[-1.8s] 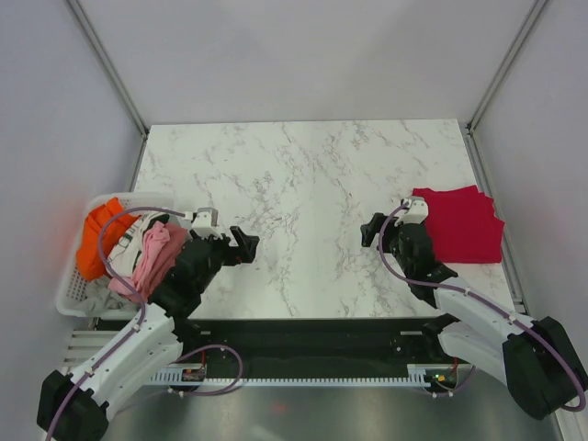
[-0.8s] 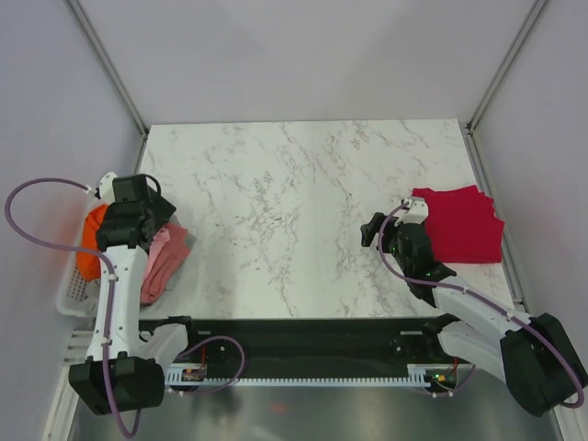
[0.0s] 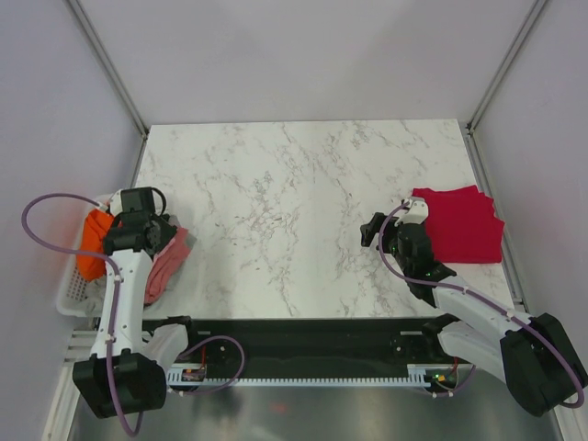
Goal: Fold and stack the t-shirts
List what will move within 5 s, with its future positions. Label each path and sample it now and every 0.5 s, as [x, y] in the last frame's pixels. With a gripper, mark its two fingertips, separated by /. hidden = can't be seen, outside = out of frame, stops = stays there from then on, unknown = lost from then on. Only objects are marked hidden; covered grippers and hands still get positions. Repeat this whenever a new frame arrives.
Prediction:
pink t-shirt: [147, 257] [141, 248] [156, 225] [197, 200] [236, 205] [272, 217] [308, 230] stops
robot's left gripper: [164, 240]/[170, 234] [146, 227]/[146, 227] [123, 176]/[123, 176] [214, 124]/[214, 124] [323, 85]/[323, 85] [239, 211]/[239, 211] [214, 224]/[227, 202] [224, 219]/[242, 205] [230, 217]/[254, 206] stops
robot's right gripper: [362, 227]/[389, 230] [362, 227]/[389, 230] [363, 227]/[389, 230] [364, 224]/[391, 228] [368, 223]/[395, 228] [367, 225]/[394, 229] [367, 227]/[393, 230] [361, 210]/[380, 214] [392, 219]/[403, 224] [393, 225]/[397, 227] [398, 221]/[398, 221]

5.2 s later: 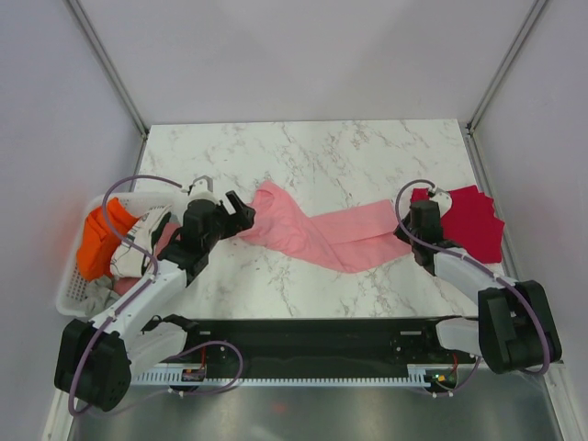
pink t-shirt: [312, 232] [312, 232] [312, 232] [315, 228] [317, 209] [305, 220] stops
robot's left gripper: [229, 219]/[253, 210] [242, 206]/[267, 200] [260, 181]/[284, 178] [263, 189]/[263, 189] [239, 161]/[239, 161] [205, 264]/[232, 252] [233, 206]/[255, 197] [245, 166]/[266, 159] [249, 165]/[266, 160] [264, 163]/[269, 162] [266, 167]/[266, 167]
robot's right gripper: [400, 225]/[400, 225] [402, 222]/[402, 222] [400, 220]/[400, 220] [399, 221]/[399, 221] [415, 178]/[415, 178] [414, 219]/[414, 219] [412, 215]/[412, 215] [410, 214]/[410, 214] [407, 212]/[407, 212] stops

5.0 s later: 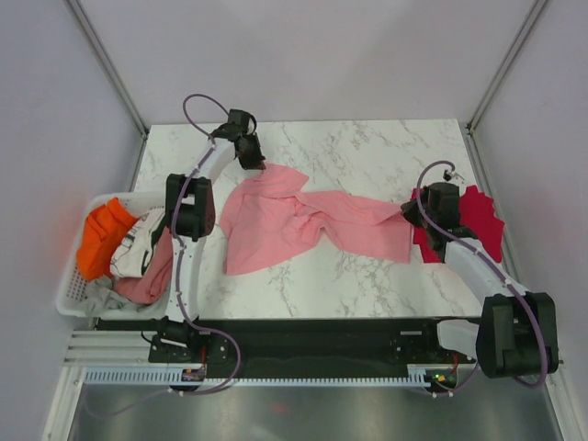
pink t-shirt: [305, 221] [313, 187] [325, 190] [329, 235] [305, 194] [279, 95] [291, 135] [298, 175] [304, 204] [304, 201] [303, 198]
robot's left gripper: [265, 167]/[265, 167] [244, 112]/[244, 112] [161, 107]/[161, 107] [177, 100]/[177, 100] [216, 64]/[216, 64] [204, 29]/[204, 29] [231, 169]/[231, 169] [219, 209]/[219, 209] [227, 236]/[227, 236] [227, 225]/[227, 225] [223, 206]/[223, 206]
robot's right gripper: [403, 206]/[403, 206] [415, 141]/[415, 141] [498, 137]/[498, 137] [507, 140]/[507, 140] [418, 107]/[418, 107] [409, 79]/[409, 79] [390, 187]/[390, 187] [406, 221]/[406, 221] [415, 236]/[415, 236] [407, 236]/[407, 236] [405, 209]/[405, 209]

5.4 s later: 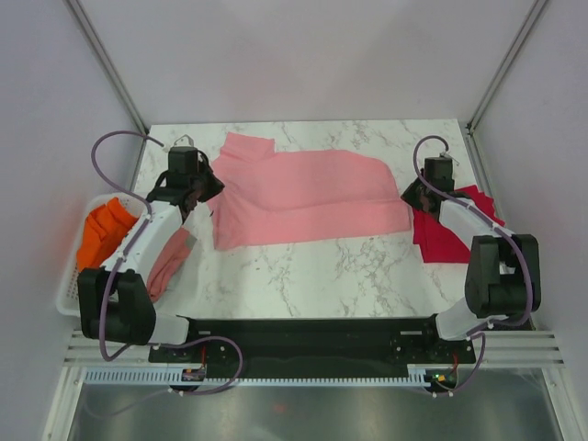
robot's left gripper: [222, 185]/[222, 185] [225, 184]/[226, 183] [206, 189]/[230, 174] [206, 207]/[227, 191] [205, 214]/[226, 197] [216, 228]/[236, 212] [235, 242]/[258, 229] [235, 250]/[249, 238] [227, 239]/[232, 233] [207, 240]/[212, 233] [206, 239]/[212, 231]
robot's right gripper: [405, 197]/[405, 197] [399, 191]/[407, 197] [408, 195]/[418, 204] [406, 224]/[413, 232] [401, 226]/[406, 234] [411, 223]/[411, 223] [415, 223]/[415, 223] [414, 224]/[414, 224] [414, 223]/[414, 223] [415, 222]/[415, 222] [398, 217]/[410, 229]

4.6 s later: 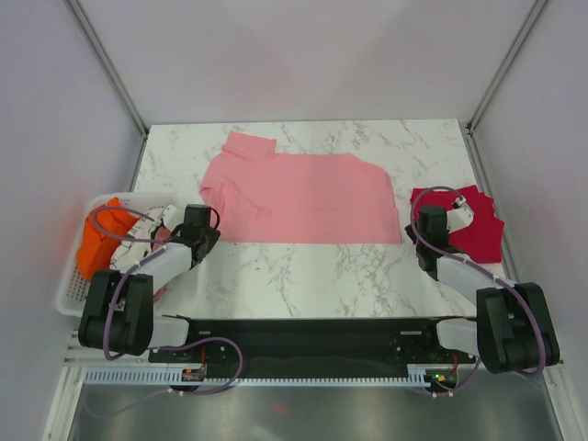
pink t-shirt: [297, 195] [297, 195] [297, 195] [297, 195] [304, 197] [311, 199] stops
robot's left gripper: [207, 241]/[212, 233] [206, 238]/[212, 230] [207, 236]/[213, 228] [206, 235]/[212, 226] [204, 237]/[211, 228] [203, 239]/[212, 227] [227, 244]/[233, 237] [237, 247]/[237, 247] [205, 235]/[217, 225] [231, 245]/[247, 235] [248, 261]/[261, 252]
robot's right gripper: [414, 223]/[414, 223] [392, 219]/[404, 231] [387, 234]/[395, 245] [394, 236]/[394, 236] [415, 227]/[415, 227] [430, 229]/[430, 229] [426, 231]/[426, 231] [425, 231]/[425, 231] [426, 229]/[426, 229] [424, 234]/[424, 234] [422, 234]/[422, 234]

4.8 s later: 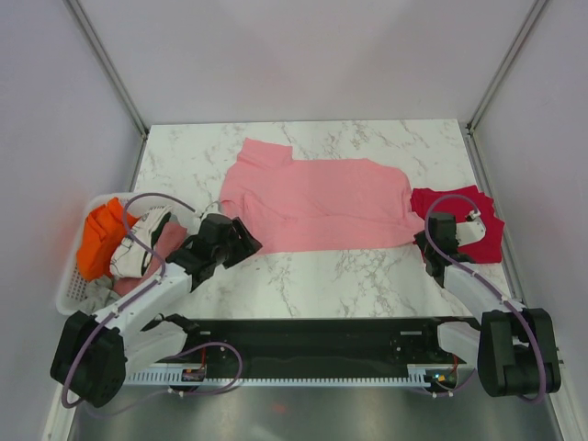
pink t-shirt: [315, 201] [315, 201] [314, 202] [314, 202] [314, 202] [314, 202] [314, 202] [314, 197] [310, 184] [311, 194] [313, 208]
robot's left gripper: [244, 253]/[260, 244] [246, 257]/[257, 249] [210, 244]/[217, 236] [193, 232]/[201, 220] [203, 234]/[213, 220] [223, 238]/[236, 228] [225, 256]/[234, 247] [230, 244]/[230, 244] [218, 197]/[218, 197] [217, 244]/[217, 244] [209, 239]/[210, 238]
robot's right gripper: [423, 234]/[423, 234] [422, 234]/[422, 234] [423, 232]/[423, 232] [423, 233]/[423, 233] [423, 233]/[423, 233] [423, 233]/[423, 233] [422, 233]/[422, 233] [422, 233]/[422, 233] [428, 205]/[428, 205] [427, 221]/[427, 221] [425, 238]/[425, 238]

